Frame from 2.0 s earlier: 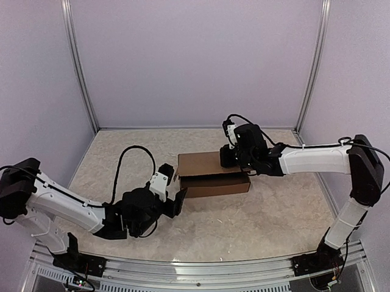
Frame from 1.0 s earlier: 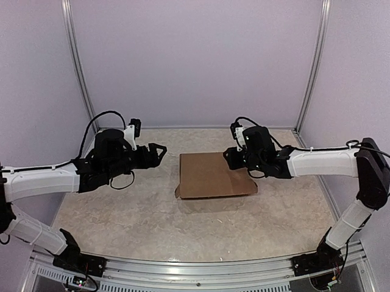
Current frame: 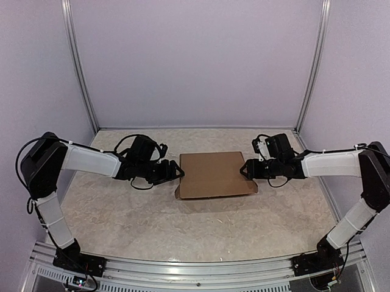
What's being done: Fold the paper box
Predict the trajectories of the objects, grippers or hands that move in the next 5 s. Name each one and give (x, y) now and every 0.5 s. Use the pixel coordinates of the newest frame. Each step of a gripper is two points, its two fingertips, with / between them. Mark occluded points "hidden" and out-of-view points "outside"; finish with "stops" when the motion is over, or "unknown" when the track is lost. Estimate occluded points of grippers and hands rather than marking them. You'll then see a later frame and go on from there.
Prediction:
robot's left gripper: (170, 178)/(183, 174) (173, 181)/(183, 178) (179, 179)/(183, 178) (169, 181)/(181, 178) (171, 179)/(185, 174) (171, 181)/(185, 173) (174, 184)/(187, 173) (179, 182)/(190, 170) (186, 176)/(193, 162) (191, 173)/(194, 162) (191, 173)/(194, 163)
robot's right gripper: (241, 171)/(252, 171) (243, 178)/(250, 178) (243, 177)/(251, 178) (243, 158)/(253, 159) (242, 165)/(247, 165) (244, 164)/(244, 164) (247, 165)/(247, 165) (251, 165)/(251, 165) (252, 165)/(252, 165) (253, 166)/(253, 166) (253, 168)/(257, 169)

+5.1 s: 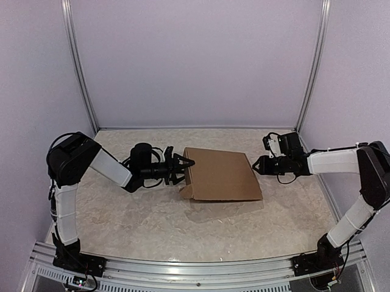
brown cardboard box: (221, 176) (213, 178) (196, 179) (179, 190) (178, 195) (179, 201) (181, 207) (181, 212) (181, 212) (182, 206) (186, 194)
robot's left gripper: (190, 173)/(193, 163) (180, 176)/(182, 164) (162, 175)/(161, 162) (145, 183)/(142, 170) (143, 185)/(140, 173) (144, 186)/(139, 174) (145, 186)/(138, 174) (146, 189)/(139, 178) (147, 190)/(141, 180) (136, 180)/(129, 168) (113, 158)/(114, 153)
robot's right gripper: (253, 166)/(259, 167) (253, 142)/(270, 139) (242, 155)/(251, 137) (233, 178)/(233, 145) (231, 203)/(234, 171) (236, 204)/(242, 178) (240, 209)/(246, 183) (235, 210)/(239, 192) (234, 210)/(238, 195) (237, 212)/(242, 193) (236, 211)/(240, 189)

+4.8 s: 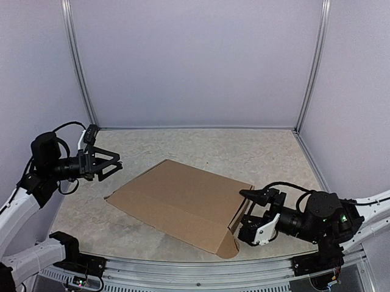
brown cardboard box: (183, 204) (190, 182) (184, 192) stops
robot's left gripper: (121, 165)/(118, 157) (102, 152)/(107, 149) (106, 156)/(115, 152) (117, 167)/(132, 167) (126, 169)/(133, 171) (133, 169)/(134, 169) (138, 168)/(138, 168) stops
robot's right gripper: (237, 214)/(242, 193) (234, 204)/(239, 183) (225, 214)/(227, 198) (222, 217)/(223, 203) stops

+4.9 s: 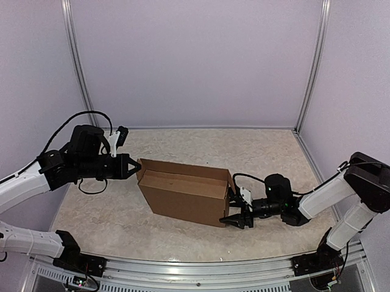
brown cardboard box: (186, 192) (186, 193) (185, 192) (185, 191) (185, 190) (185, 189) (185, 186) (186, 183) (188, 184) (191, 183) (198, 182)
robot's left gripper: (140, 168)/(140, 168) (140, 171)/(140, 171) (140, 172)/(140, 172) (138, 172)/(138, 172) (137, 172)/(137, 172) (138, 170)/(138, 170) (139, 169)/(139, 169) (140, 169)/(140, 168) (142, 168)/(142, 168) (146, 168)/(146, 168) (152, 170)/(152, 170)
robot's right gripper: (220, 220)/(222, 205) (220, 220)/(221, 205) (220, 219)/(222, 205) (220, 214)/(227, 193) (227, 203)/(236, 180) (233, 178)/(244, 161) (221, 167)/(229, 158) (229, 161)/(235, 158) (232, 163)/(234, 162) (236, 163)/(236, 163) (242, 163)/(242, 163)

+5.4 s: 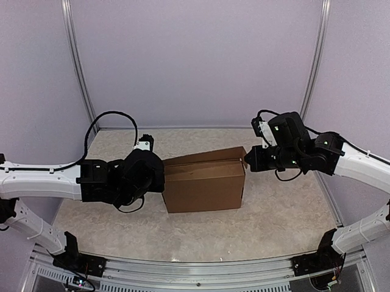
robot's left gripper: (158, 172)/(158, 172) (160, 172)/(160, 172) (160, 172)/(161, 172) (162, 172)/(162, 172) (162, 176)/(162, 176) (164, 176)/(164, 176) (165, 176)/(165, 176) (165, 176)/(165, 176) (162, 182)/(178, 184) (157, 175)/(170, 180) (169, 162)/(169, 162)
robot's right gripper: (246, 158)/(246, 158) (246, 159)/(246, 159) (244, 159)/(244, 159) (246, 166)/(246, 166) (245, 171)/(245, 171) (243, 173)/(250, 172) (248, 143)/(250, 143) (228, 146)/(228, 146) (228, 162)/(228, 162) stops

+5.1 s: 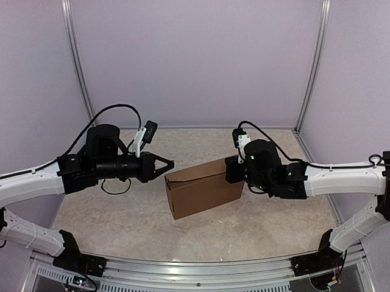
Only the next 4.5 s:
brown cardboard box: (205, 187) (205, 187) (205, 187) (205, 187) (206, 186) (207, 186) (207, 186) (207, 186) (202, 185) (192, 183)
robot's left gripper: (173, 165)/(173, 165) (173, 185)/(174, 185) (172, 184)/(172, 184) (172, 184)/(172, 184) (172, 182)/(173, 182) (163, 146)/(171, 149) (142, 137)/(163, 137) (146, 146)/(165, 144) (159, 158)/(169, 156) (171, 164)/(172, 163)
robot's right gripper: (226, 161)/(226, 161) (223, 161)/(223, 161) (238, 137)/(238, 137) (243, 158)/(243, 158) (246, 156)/(246, 156) (262, 145)/(262, 145) (266, 185)/(266, 185) (251, 206)/(251, 206) (234, 206)/(234, 206) (216, 192)/(216, 192)

